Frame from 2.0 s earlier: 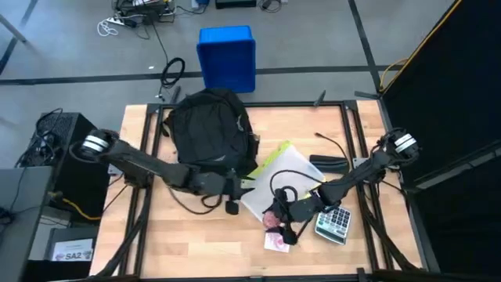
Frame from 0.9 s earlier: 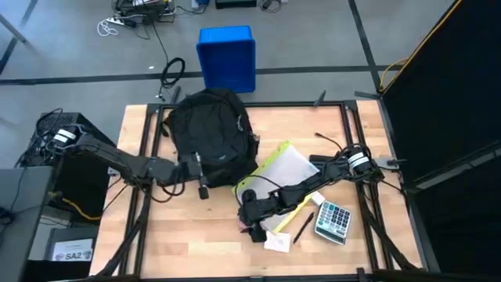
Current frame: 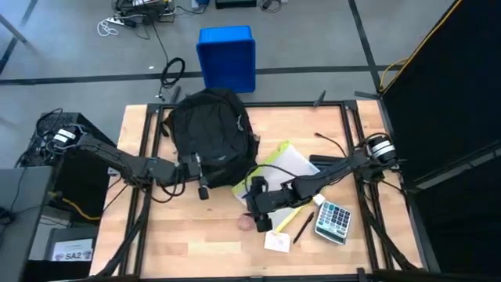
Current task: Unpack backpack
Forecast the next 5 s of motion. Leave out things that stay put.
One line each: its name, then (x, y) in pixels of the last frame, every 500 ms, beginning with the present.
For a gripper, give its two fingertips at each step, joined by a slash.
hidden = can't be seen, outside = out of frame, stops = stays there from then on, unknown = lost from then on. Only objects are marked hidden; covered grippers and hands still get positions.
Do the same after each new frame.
translucent zipper pouch with yellow trim: (278, 186) (278, 186) (278, 186) (278, 186) (278, 186) (278, 186) (278, 186) (278, 186) (277, 182) (267, 169) (260, 170)
left gripper: (225, 171)/(223, 161) (227, 172)/(225, 161) (230, 176)/(228, 163) (234, 179)/(232, 165) (240, 183)/(239, 169) (247, 187)/(247, 175) (255, 191)/(256, 181) (257, 193)/(258, 183) (257, 193)/(258, 184) (253, 192)/(255, 182) (238, 188)/(239, 174)
right gripper: (243, 215)/(241, 197) (258, 196)/(259, 184) (266, 190)/(267, 178) (273, 183)/(275, 172) (278, 182)/(281, 171) (281, 183)/(284, 172) (284, 184)/(287, 173) (286, 204)/(287, 193) (283, 215)/(284, 206) (274, 201)/(274, 195) (273, 198)/(273, 194)

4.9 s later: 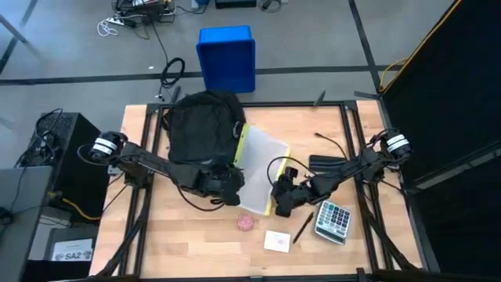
left gripper: (241, 186)/(243, 170) (224, 195)/(221, 188) (217, 197)/(214, 194) (219, 201)/(219, 194) (220, 202)/(222, 194) (221, 198)/(224, 193) (223, 191)/(225, 187) (229, 186)/(230, 182) (232, 174)/(233, 171) (224, 168)/(224, 164) (218, 174)/(217, 162)

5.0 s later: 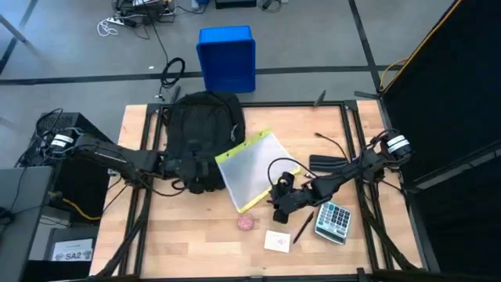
left gripper: (218, 174)/(217, 162) (228, 187)/(229, 174) (237, 198)/(239, 184) (237, 198)/(240, 185) (238, 198)/(240, 185) (238, 198)/(240, 185) (239, 198)/(241, 185) (239, 198)/(241, 185) (240, 202)/(242, 189) (244, 197)/(245, 183) (248, 191)/(247, 178)
right gripper: (266, 201)/(268, 192) (269, 198)/(270, 190) (272, 195)/(272, 187) (274, 190)/(274, 183) (275, 188)/(275, 182) (271, 185)/(272, 181) (265, 179)/(266, 175) (262, 183)/(263, 180) (258, 183)/(259, 181) stops

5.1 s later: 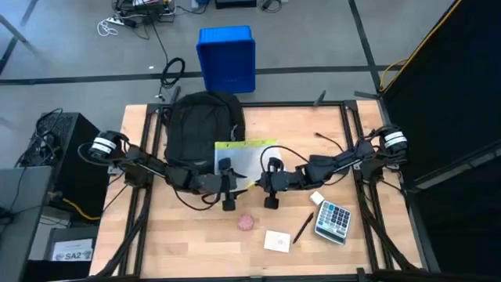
left gripper: (248, 190)/(247, 177) (249, 190)/(248, 178) (250, 187)/(249, 183) (250, 186)/(250, 184) (250, 183)/(250, 180) (246, 182)/(246, 180) (243, 185)/(243, 183) (253, 182)/(253, 179) (260, 174)/(260, 172) stops
right gripper: (254, 184)/(255, 182) (254, 185)/(255, 182) (254, 185)/(255, 183) (254, 185)/(255, 183) (254, 185)/(255, 183) (254, 185)/(254, 183) (254, 185)/(254, 183) (258, 194)/(258, 190) (263, 210)/(263, 197) stops

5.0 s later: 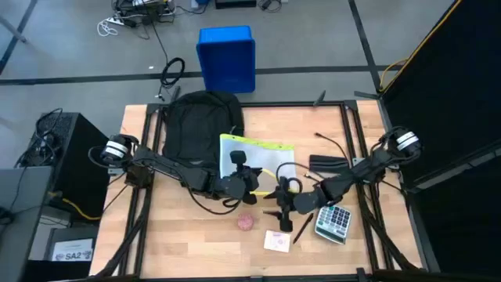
pink round container: (246, 222) (246, 222) (246, 222) (247, 222) (251, 219) (259, 211) (263, 190) (265, 177) stops
translucent zipper pouch with yellow trim: (257, 166) (256, 165) (256, 163) (256, 162) (256, 162) (257, 162) (258, 159) stops
left gripper: (262, 171)/(262, 168) (261, 170)/(261, 168) (259, 170)/(259, 168) (258, 170)/(258, 168) (258, 170)/(258, 168) (259, 171)/(259, 168) (262, 177)/(260, 173) (258, 184)/(256, 178) (239, 189)/(234, 184) (234, 185)/(229, 180) (239, 183)/(235, 180)
right gripper: (262, 212)/(262, 198) (256, 219)/(255, 202) (249, 226)/(248, 205) (244, 230)/(244, 208) (249, 227)/(248, 207) (255, 219)/(258, 201) (258, 196)/(266, 181) (259, 183)/(271, 170) stops

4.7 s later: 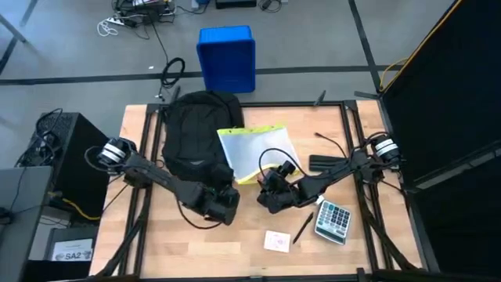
pink round container: (265, 178) (265, 178) (265, 178) hidden hidden hidden (279, 183) (275, 184) (274, 182) (273, 184) (268, 183)
translucent zipper pouch with yellow trim: (259, 155) (261, 158) (264, 162) (257, 171) (249, 173) (250, 172) (252, 171) stops
left gripper: (234, 182)/(230, 178) (243, 185)/(239, 181) (251, 188)/(248, 185) (258, 204)/(256, 201) (259, 208)/(257, 205) (258, 206)/(255, 204) (258, 204)/(255, 202) (258, 204)/(255, 202) (258, 204)/(255, 201) (255, 199)/(252, 196) (249, 191)/(246, 188)
right gripper: (258, 183)/(271, 170) (259, 183)/(271, 171) (260, 184)/(271, 171) (261, 181)/(270, 170) (260, 175)/(269, 164) (265, 185)/(271, 174) (273, 195)/(275, 184) (271, 187)/(273, 180) (270, 187)/(272, 182) (272, 185)/(274, 181) (271, 183)/(274, 179)

